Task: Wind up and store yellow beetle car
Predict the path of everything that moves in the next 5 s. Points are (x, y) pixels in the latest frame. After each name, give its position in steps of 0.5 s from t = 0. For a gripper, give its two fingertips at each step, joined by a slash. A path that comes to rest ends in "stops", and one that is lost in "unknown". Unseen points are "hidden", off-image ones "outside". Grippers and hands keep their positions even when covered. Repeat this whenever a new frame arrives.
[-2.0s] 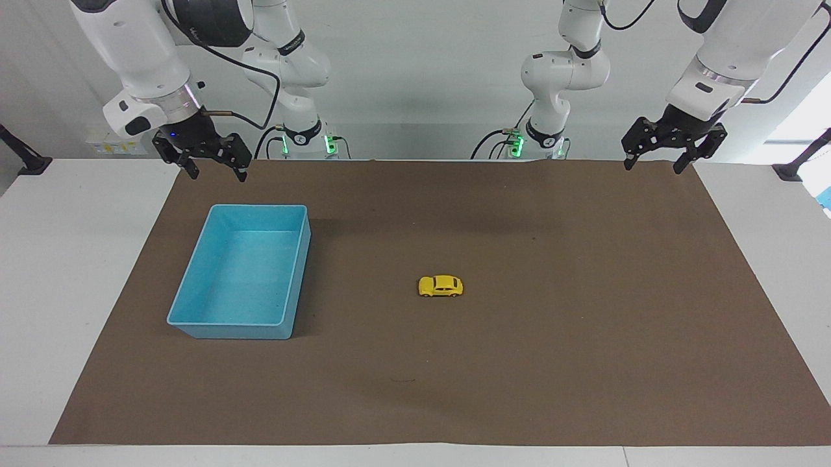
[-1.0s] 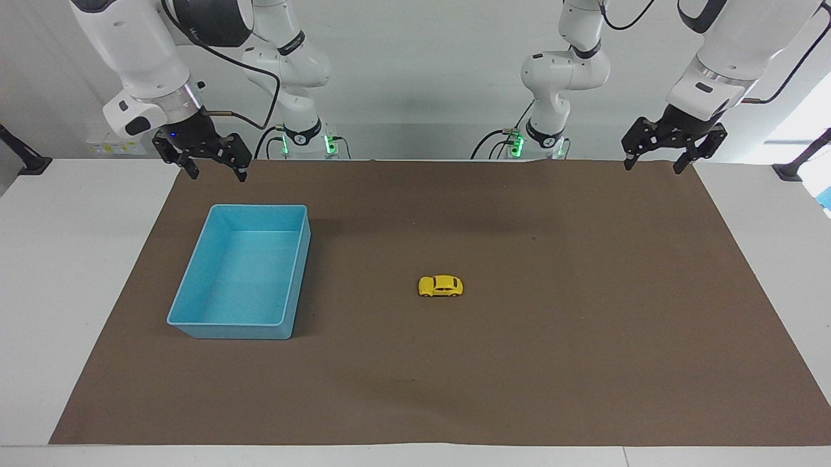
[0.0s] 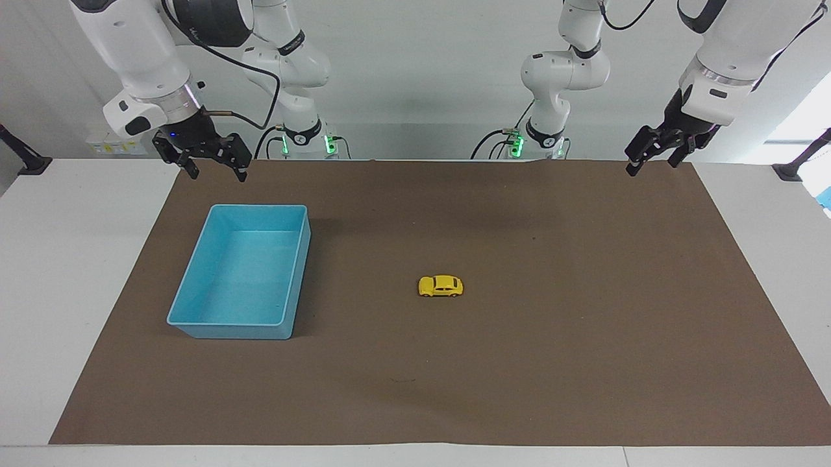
robot's left gripper: (634, 172)/(672, 164) (638, 181)/(659, 158) (625, 207)/(622, 175) (597, 230)/(580, 197) (552, 250)/(539, 216) (504, 272)/(496, 239) (483, 288)/(474, 256) (451, 295)/(445, 263) (449, 300)/(444, 269) (451, 303)/(445, 272) (447, 296)/(445, 281)

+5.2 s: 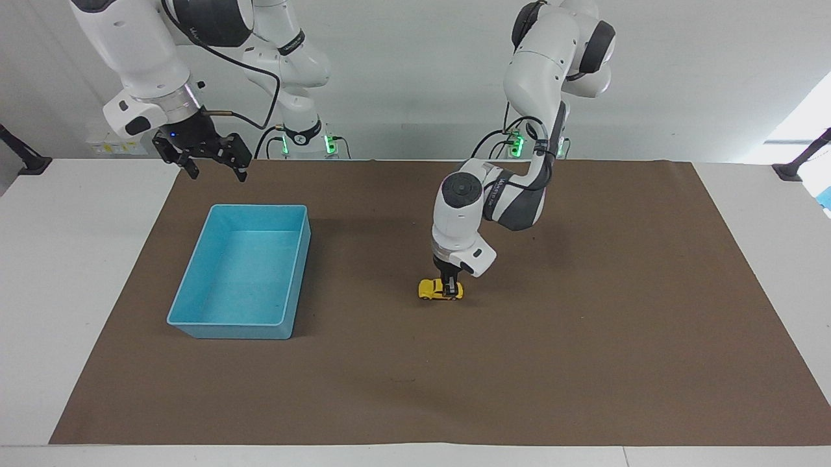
yellow toy beetle car: (440, 289) (451, 291) (474, 292) (499, 292) (499, 292) (467, 294) (341, 304) (318, 307) stops
robot's left gripper: (447, 296)/(445, 282) (457, 297)/(455, 283) (483, 298)/(478, 284) (508, 298)/(503, 284) (509, 298)/(504, 284) (530, 311)/(517, 279) (530, 311)/(517, 279) (531, 311)/(518, 279) (534, 311)/(521, 279) (545, 303)/(533, 271) (576, 276)/(570, 244)

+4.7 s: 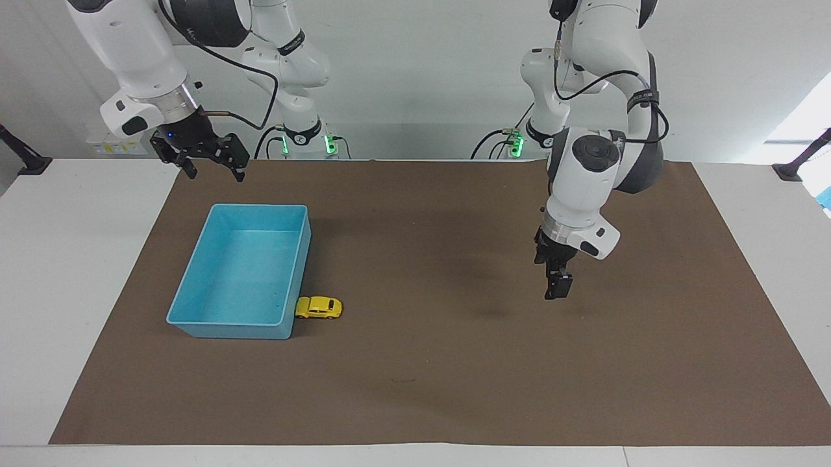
robot's left gripper: (550, 298)/(540, 265) (586, 266)/(584, 234) (597, 250)/(605, 222) (593, 242)/(618, 222) (608, 231)/(646, 222) (633, 199)/(677, 198) (646, 176)/(693, 176) (641, 176)/(689, 176) stops
robot's right gripper: (195, 175)/(239, 178) (202, 183)/(247, 185) (231, 198)/(276, 198) (252, 205)/(291, 216) (268, 217)/(297, 239) (295, 227)/(307, 258) (307, 235)/(311, 268) (311, 254)/(311, 288) (318, 274)/(318, 307) (320, 284)/(321, 317) (321, 287)/(322, 317)

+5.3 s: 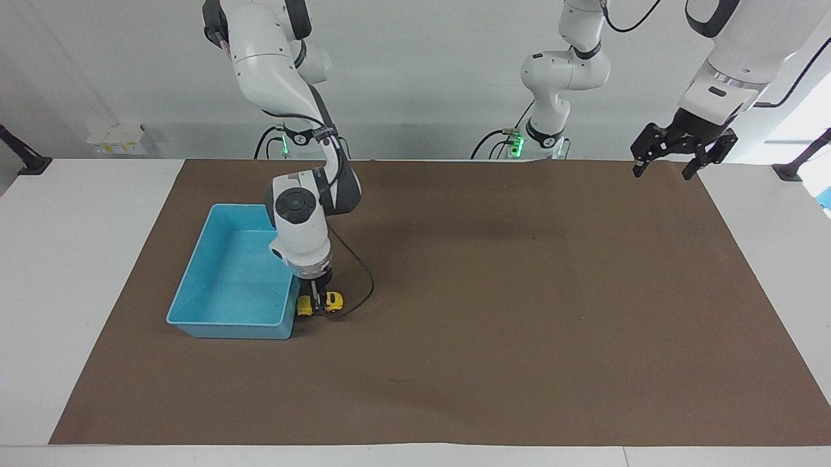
yellow toy beetle car: (319, 304) (322, 301) (324, 291) (322, 274) (311, 255) (290, 251) (253, 256) (236, 257) (238, 258) (242, 266) (249, 271)
robot's right gripper: (321, 296)/(322, 313) (323, 293)/(325, 309) (327, 286)/(330, 302) (322, 267)/(328, 283) (311, 246)/(321, 260) (291, 240)/(305, 251) (250, 246)/(269, 253) (231, 247)/(252, 250) (232, 249)/(252, 251) (234, 259)/(254, 261) (242, 265)/(260, 266)

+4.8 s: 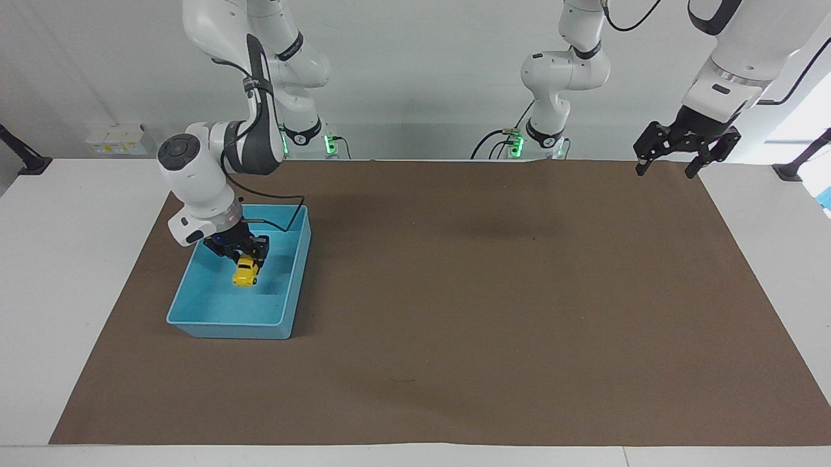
robot's right gripper: (241, 263)/(259, 264) (246, 268)/(264, 268) (251, 272)/(268, 272) (241, 270)/(275, 270) (230, 264)/(266, 264) (233, 250)/(272, 252) (219, 230)/(262, 232) (214, 193)/(258, 195) (206, 167)/(252, 169) stops

